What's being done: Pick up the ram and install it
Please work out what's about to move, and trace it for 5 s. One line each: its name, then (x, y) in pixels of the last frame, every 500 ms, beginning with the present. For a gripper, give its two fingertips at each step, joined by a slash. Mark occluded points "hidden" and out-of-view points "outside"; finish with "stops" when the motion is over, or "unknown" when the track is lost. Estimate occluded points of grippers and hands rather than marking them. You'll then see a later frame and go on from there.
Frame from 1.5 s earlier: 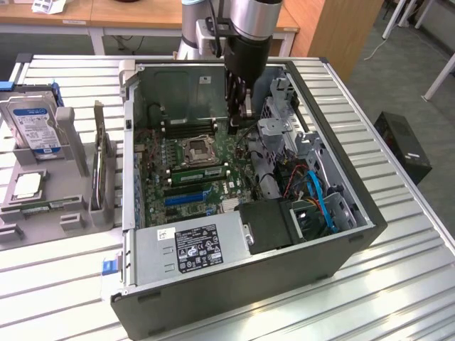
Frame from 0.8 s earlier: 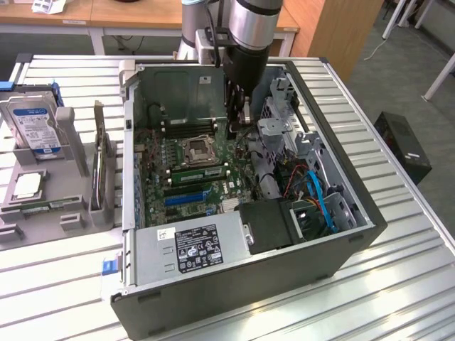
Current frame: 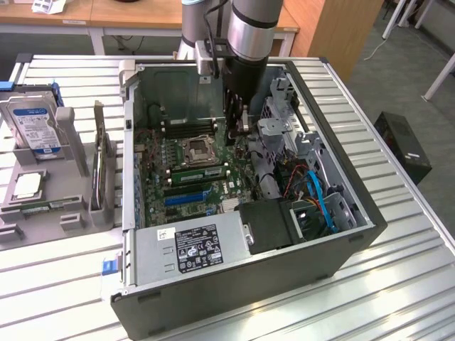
black robot gripper: (230, 146)/(230, 143) (230, 148)/(229, 146) (229, 151)/(228, 149) (228, 154)/(228, 152) (228, 156)/(227, 154) (228, 158)/(227, 156) stops

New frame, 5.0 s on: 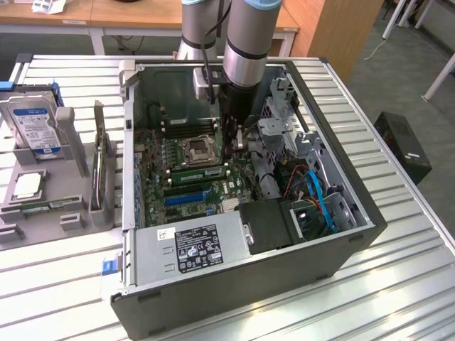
black robot gripper: (226, 160)/(225, 158) (226, 162)/(225, 160) (225, 164)/(225, 162) (225, 166)/(224, 164) (225, 167)/(224, 165) (225, 168)/(224, 166) (225, 168)/(224, 166) (225, 168)/(224, 166) (220, 168)/(219, 166) (215, 167)/(215, 165) (210, 167)/(210, 165)

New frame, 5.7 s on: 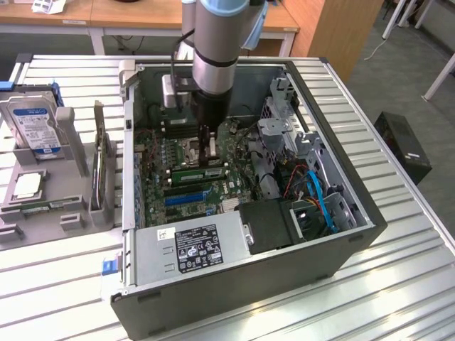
black robot gripper: (203, 166)/(203, 164) (196, 167)/(196, 165) (191, 167)/(191, 165) (190, 168)/(190, 166) (189, 169)/(189, 167) (188, 170)/(188, 168) stops

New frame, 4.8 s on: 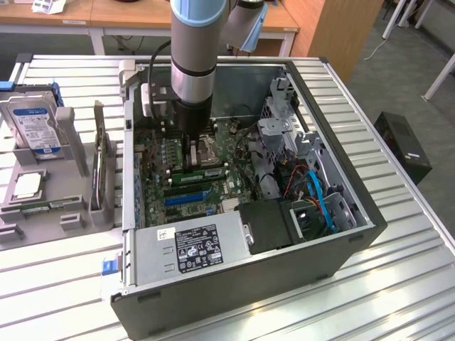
black robot gripper: (188, 173)/(188, 171) (188, 173)/(188, 171) (188, 171)/(188, 169) (188, 166)/(188, 164) (188, 162)/(188, 159) (188, 155)/(188, 153) (189, 148)/(189, 146) (189, 143)/(189, 141) (190, 142)/(190, 140) (195, 142)/(195, 140) (201, 141)/(201, 139)

